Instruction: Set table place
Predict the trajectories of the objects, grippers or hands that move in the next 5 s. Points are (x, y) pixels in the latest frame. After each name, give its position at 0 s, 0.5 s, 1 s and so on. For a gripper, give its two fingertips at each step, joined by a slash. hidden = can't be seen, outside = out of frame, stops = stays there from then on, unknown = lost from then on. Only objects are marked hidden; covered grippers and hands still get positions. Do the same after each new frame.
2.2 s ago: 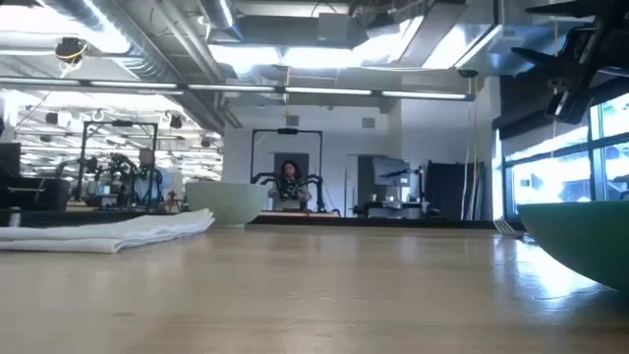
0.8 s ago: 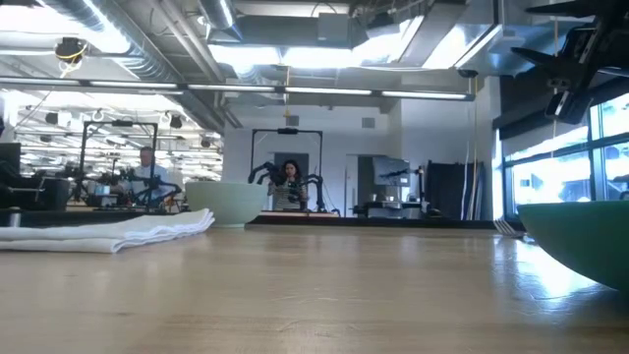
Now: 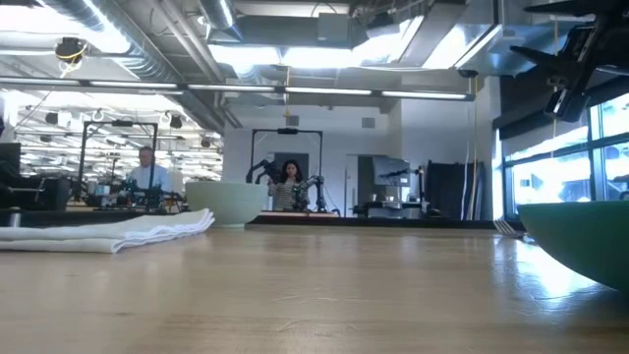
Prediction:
green plate: (602, 244) (602, 244) (602, 244) (602, 244) (602, 244) (602, 244) (602, 244) (602, 243) (598, 244) (562, 206) (434, 22)
robot's right gripper: (525, 9)/(511, 45) outside outside outside outside outside outside/(610, 118) outside/(612, 188) outside/(612, 234) outside (439, 30)/(439, 31)

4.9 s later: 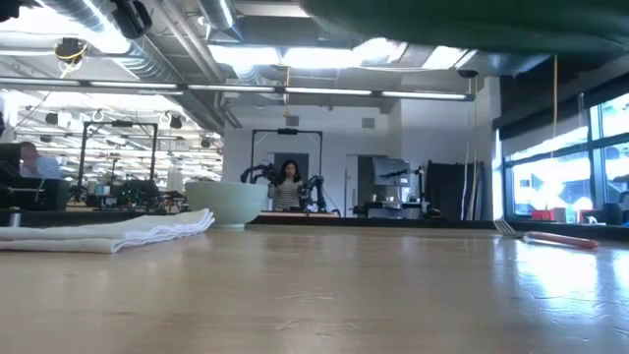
green plate: (482, 14) (344, 63) (320, 132) (330, 209) (332, 228) (301, 226) (294, 227) stops
pale green ribbed bowl: (227, 204) (227, 204) (227, 204) (227, 204) (227, 204) (227, 204) (227, 204) (227, 204) (227, 204) (227, 204) (234, 152)
robot's left gripper: outside outside outside outside outside outside (189, 67)/(192, 52) (215, 93)/(217, 83) (237, 159)/(242, 153) (241, 190)/(248, 189) (234, 195)/(234, 195)
robot's right gripper: (478, 34)/(478, 35) (400, 82)/(400, 83) (395, 165)/(395, 166) (415, 213)/(416, 214) (406, 224)/(412, 226) (370, 178)/(384, 186) (349, 50)/(360, 65) outside outside outside outside

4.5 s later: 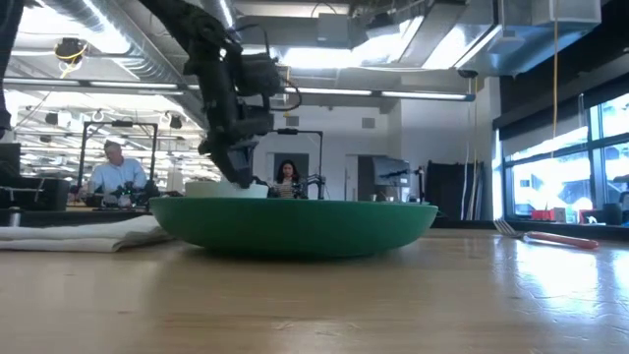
pale green ribbed bowl: (227, 204) (234, 152) (241, 100) (247, 100) (264, 157) (289, 168) (308, 175) (313, 186) stops
robot's left gripper: (241, 190)/(248, 189) (234, 195)/(234, 195) (246, 90)/(246, 90) (257, 76)/(257, 76) (269, 148)/(269, 148) (289, 155)/(289, 154) (311, 163)/(312, 159) (303, 154)/(306, 144) (317, 57)/(320, 39) outside outside
robot's right gripper: outside outside outside outside outside outside outside outside outside outside/(502, 1) (551, 120)/(562, 119)

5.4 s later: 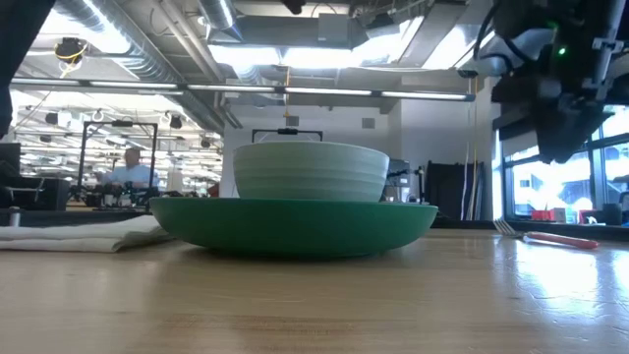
red-handled fork: (545, 236) (545, 236) (545, 236) (541, 236) (536, 235) (532, 235) (530, 235) (505, 210) (470, 166) (515, 217) (543, 248)
robot's left gripper: (298, 12)/(300, 5) (298, 20)/(301, 14) (298, 23)/(300, 17) (298, 23)/(301, 17) (298, 23)/(301, 17) (298, 23)/(301, 17) (298, 23)/(301, 17) (298, 23)/(301, 18) (298, 23)/(301, 17) (292, 15)/(294, 10) (285, 8)/(287, 4)
robot's right gripper: (546, 164)/(559, 163) (538, 198)/(552, 199) (530, 210)/(544, 211) (521, 228)/(536, 232) (523, 233)/(538, 238) (512, 239)/(524, 241) (509, 236)/(514, 238) (487, 211)/(492, 212) (452, 170)/(457, 172) (486, 177)/(486, 177) (462, 185)/(462, 185)

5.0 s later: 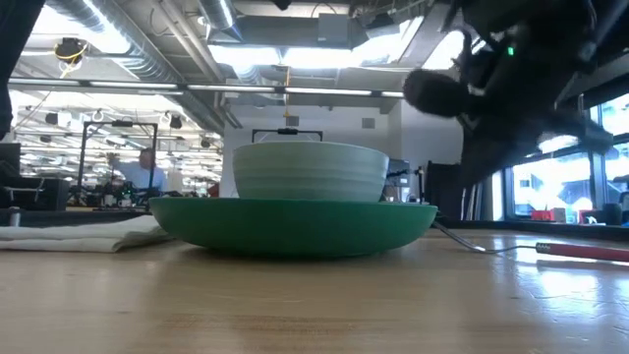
red-handled fork: (543, 248) (543, 248) (543, 248) (543, 248) (543, 248) (543, 248) (543, 248) (541, 247) (533, 235) (515, 206) (499, 209)
robot's left gripper: (285, 8)/(287, 4) (284, 8)/(287, 4) (284, 4)/outside outside outside outside stops
robot's right gripper: (462, 185)/(462, 185) (488, 138)/(501, 135) (555, 150)/(579, 142) (563, 142)/(585, 138) (583, 170)/(592, 163) (607, 243)/(607, 230) (584, 271)/(585, 259) (565, 273)/(570, 268) (549, 242)/(555, 242) (512, 182)/(522, 184) (463, 232)/(472, 233)

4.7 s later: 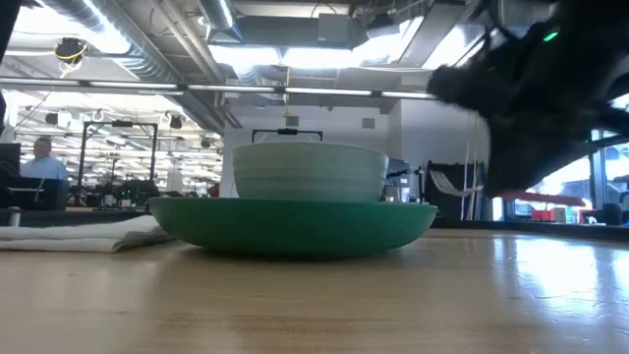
red-handled fork: (508, 194) (493, 220) (478, 246) stops
robot's right gripper: (492, 193)/(502, 195) (462, 247)/(472, 248) (445, 244)/(481, 248) (496, 143)/(530, 134) outside/(460, 10) outside outside outside outside outside outside

